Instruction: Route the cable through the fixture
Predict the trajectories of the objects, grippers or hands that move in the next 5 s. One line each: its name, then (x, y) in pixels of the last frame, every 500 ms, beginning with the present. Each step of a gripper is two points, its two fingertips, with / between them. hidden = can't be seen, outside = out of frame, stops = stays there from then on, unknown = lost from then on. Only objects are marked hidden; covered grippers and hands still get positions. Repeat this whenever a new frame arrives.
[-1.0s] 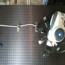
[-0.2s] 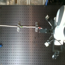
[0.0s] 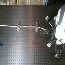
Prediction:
white cable with colored marks: (28, 27) (28, 27) (28, 27) (28, 27) (28, 27) (29, 27) (28, 27) (28, 27) (27, 27) (27, 26) (26, 26)
robot's right gripper: (53, 31)/(53, 31) (54, 31)/(54, 30) (54, 31)/(54, 31) (53, 31)/(54, 31) (54, 32)/(55, 31) (55, 32)/(55, 31) (54, 32)/(55, 31) (53, 31)/(53, 31) (51, 32)/(51, 32) (50, 31)/(51, 31) (50, 31)/(50, 30)

